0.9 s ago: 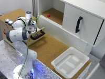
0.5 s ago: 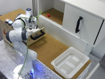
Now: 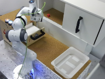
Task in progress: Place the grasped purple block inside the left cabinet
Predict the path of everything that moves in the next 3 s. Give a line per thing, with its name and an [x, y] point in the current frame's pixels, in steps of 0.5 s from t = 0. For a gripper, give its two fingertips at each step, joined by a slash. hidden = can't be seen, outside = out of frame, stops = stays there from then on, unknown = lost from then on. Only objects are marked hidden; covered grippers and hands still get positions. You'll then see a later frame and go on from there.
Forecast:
gripper: [38, 19]/[36, 18] [46, 16]/[44, 16] [51, 17]/[50, 17] [54, 16]/[53, 16] [54, 15]/[52, 15] [53, 15]/[49, 13] [47, 18]/[43, 16]

